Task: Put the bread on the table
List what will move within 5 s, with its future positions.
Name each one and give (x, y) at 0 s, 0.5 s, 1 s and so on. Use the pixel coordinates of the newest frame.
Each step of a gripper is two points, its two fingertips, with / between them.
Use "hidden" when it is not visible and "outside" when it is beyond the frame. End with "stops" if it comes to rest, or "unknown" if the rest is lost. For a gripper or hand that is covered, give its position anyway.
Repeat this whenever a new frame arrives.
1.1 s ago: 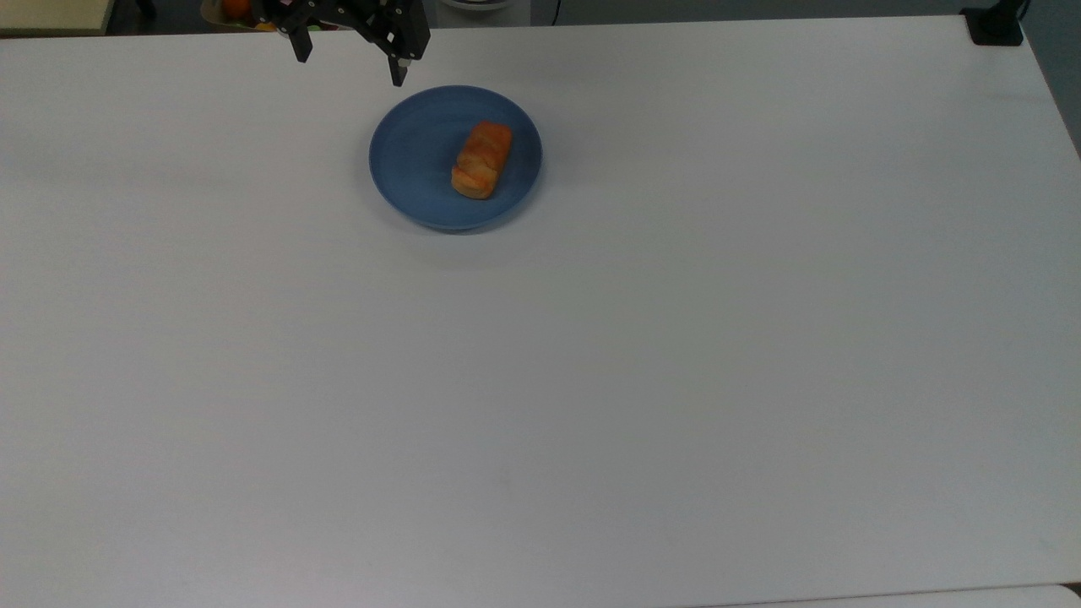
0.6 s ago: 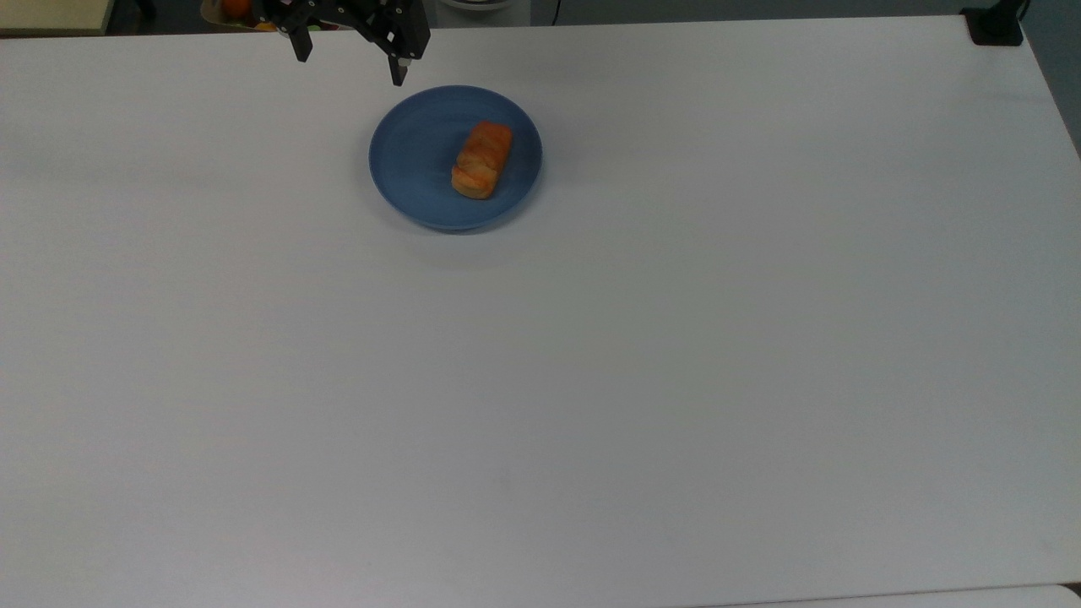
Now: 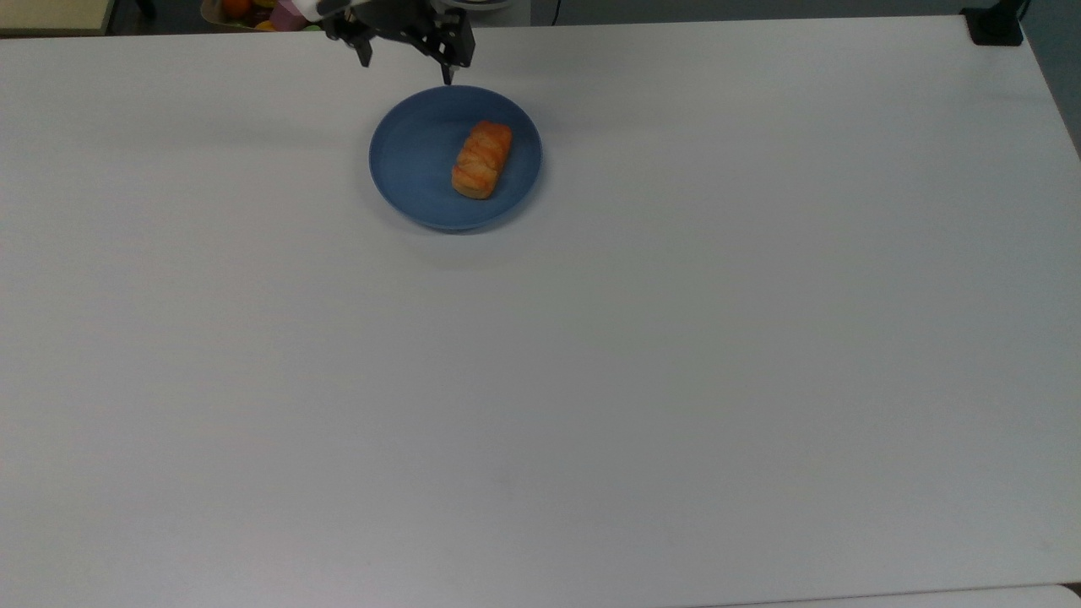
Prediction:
golden bread roll: (481, 160) (481, 160) (481, 160) (466, 142) (434, 102) (460, 58) (568, 104) (725, 183) (782, 228) (774, 268) (760, 268)
gripper: (380, 74)/(453, 91) (425, 123)/(492, 134) (463, 168)/(519, 180) (483, 175)/(500, 179) (438, 109)/(450, 110) (448, 50)/(459, 50) (561, 107)/(572, 106) (721, 197)/(732, 196) (787, 261)/(796, 260) (770, 293)/(808, 294) (753, 290)/(826, 293)

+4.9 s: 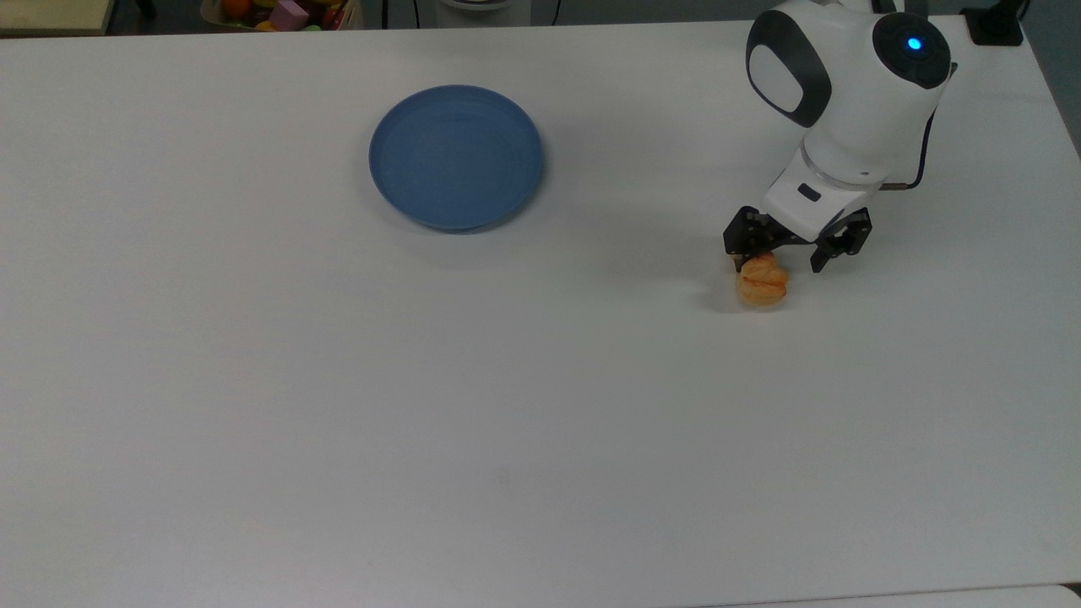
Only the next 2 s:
gripper: (753, 289)/(826, 293) (754, 290)/(826, 293) (750, 288)/(825, 293) (626, 181)/(713, 194) (383, 35)/(471, 53)

